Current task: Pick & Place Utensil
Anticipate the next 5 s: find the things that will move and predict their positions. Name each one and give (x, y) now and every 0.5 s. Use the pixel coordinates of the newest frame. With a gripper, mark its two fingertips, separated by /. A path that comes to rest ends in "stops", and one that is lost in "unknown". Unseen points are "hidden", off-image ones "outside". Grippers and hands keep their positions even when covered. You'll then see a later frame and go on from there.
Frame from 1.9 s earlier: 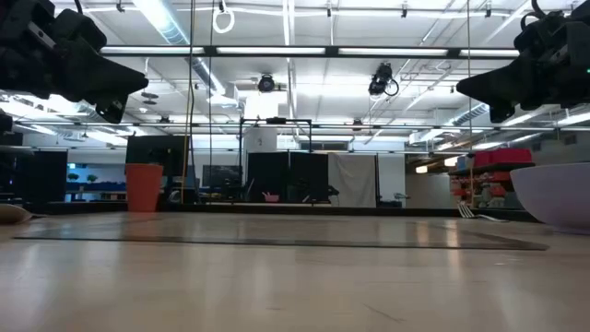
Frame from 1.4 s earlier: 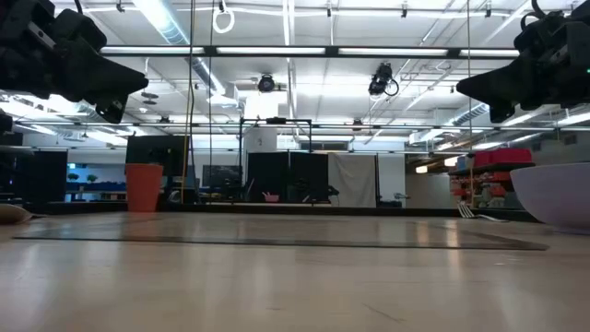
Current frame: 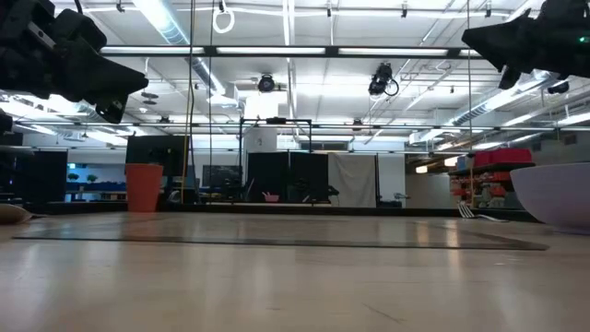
purple bowl: (578, 196) (578, 196) (578, 196) (578, 196) (578, 196) (578, 196) (576, 195) (574, 195) (544, 178) (419, 159) (327, 164)
robot's right gripper: (463, 32)/(462, 35) (442, 67)/(439, 74) (525, 107)/(509, 121) (577, 129)/(567, 142) (544, 165)/(556, 167) (551, 176)/(564, 176) (554, 176)/(559, 176) (553, 176)/(554, 176) (526, 143)/(527, 143) (406, 127)/(406, 127) (313, 155)/(313, 155)

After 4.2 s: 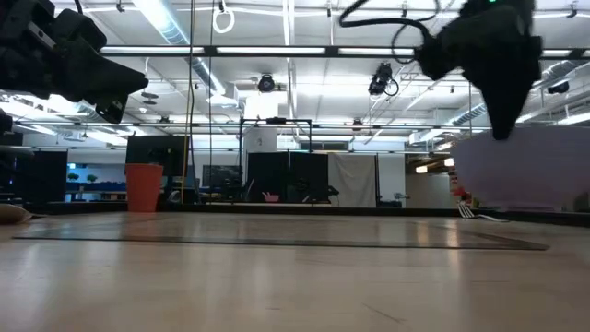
purple bowl: (525, 167) (348, 154) (312, 170) (287, 179) (282, 181) (283, 189) stops
robot's right gripper: (497, 141)/(497, 141) (345, 128)/(345, 128) (311, 155)/(311, 155) (306, 155)/(305, 155) (314, 159)/(311, 159) (318, 152)/(309, 152) (361, 76)/(357, 74) (439, 109)/(445, 107) (477, 181)/(487, 180) (479, 203)/(489, 204) (494, 210)/(495, 210)

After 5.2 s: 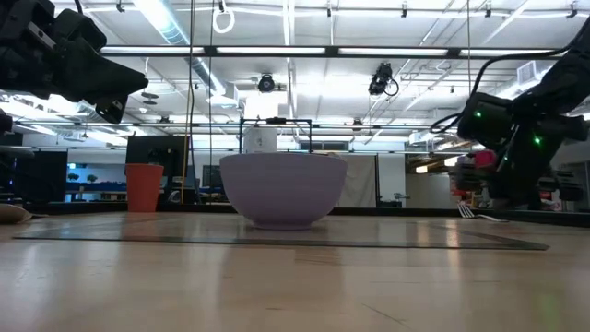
metal fork: (480, 216) (480, 216) (471, 217) (474, 218) (478, 219) (478, 219) (480, 220) (455, 194) (376, 120) (329, 111) (338, 148)
robot's right gripper: (495, 211)/(495, 211) (494, 219)/(494, 219) (490, 224)/(490, 224) (500, 222)/(500, 222) (470, 196)/(474, 196) (468, 215)/(480, 215) (475, 229)/(482, 229) (459, 205)/(462, 205) (368, 113)/(369, 113) (294, 122)/(295, 123) (307, 154)/(308, 154)

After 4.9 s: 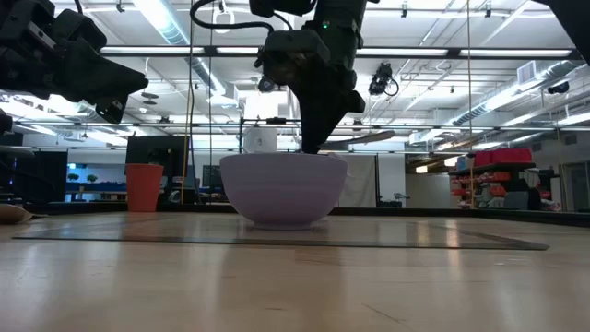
metal fork: (337, 144) (341, 167) (336, 165) stops
robot's left gripper: (145, 82)/(142, 78) (145, 82)/(142, 78) (145, 82)/(142, 78) (145, 82)/(142, 78) (145, 82)/(142, 78) (146, 81)/(143, 76) (151, 58)/(149, 51) (146, 46)/(145, 40) (122, 31)/(122, 30) (23, 149)/(28, 147) (2, 188)/(27, 188)
robot's right gripper: (308, 154)/(309, 154) (310, 178)/(312, 178) (299, 174)/(303, 176) (292, 134)/(298, 138) (333, 36)/(331, 40) (461, 123)/(446, 121) (494, 166)/(477, 159) (486, 164)/(469, 157) (460, 161)/(447, 153) (447, 156)/(435, 149) (443, 156)/(431, 149)

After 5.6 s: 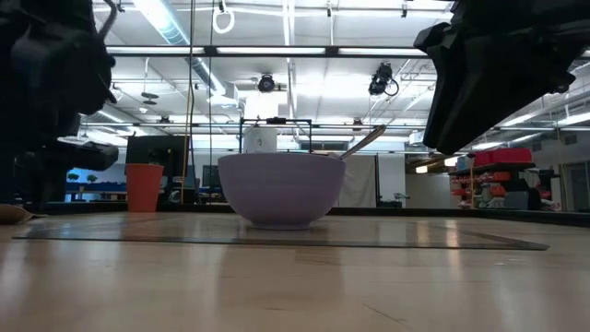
metal spoon: (17, 215) (38, 215) (58, 216) (62, 217) (63, 217) (100, 187) (275, 81) (297, 143) (294, 159) hidden hidden
robot's left gripper: (2, 208)/(33, 212) (31, 220)/(55, 222) (61, 224)/(67, 225) (66, 222)/(82, 224) (75, 223)/(79, 224) (124, 190)/(127, 190) (292, 78)/(294, 77) (306, 145)/(309, 144) (306, 160)/(309, 160) (306, 181)/(310, 181) (305, 168)/(314, 167)
robot's right gripper: (442, 155)/(430, 149) (441, 155)/(429, 148) (442, 155)/(429, 149) (442, 155)/(430, 149) (447, 157)/(434, 151) (471, 159)/(457, 151) (522, 124)/(510, 117) (545, 117)/(530, 111) (538, 116)/(524, 110) stops

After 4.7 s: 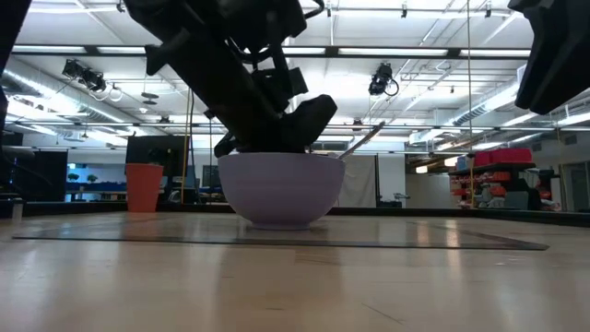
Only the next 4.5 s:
robot's left gripper: (305, 183)/(310, 183) (307, 125)/(317, 119) (232, 67)/(240, 62) (224, 105)/(234, 105) (172, 150)/(202, 152) (126, 173)/(165, 177) (135, 182)/(172, 182) (134, 176)/(169, 182) (127, 182)/(163, 187) (129, 178)/(166, 179)
robot's right gripper: (537, 116)/(523, 110) (536, 116)/(522, 110) (520, 110)/(508, 105) (518, 106)/(505, 102) (514, 101)/(501, 99) (512, 98)/(498, 97) (510, 96)/(496, 94) (498, 94)/(485, 92) (497, 98)/(485, 95) (494, 100)/(483, 97)

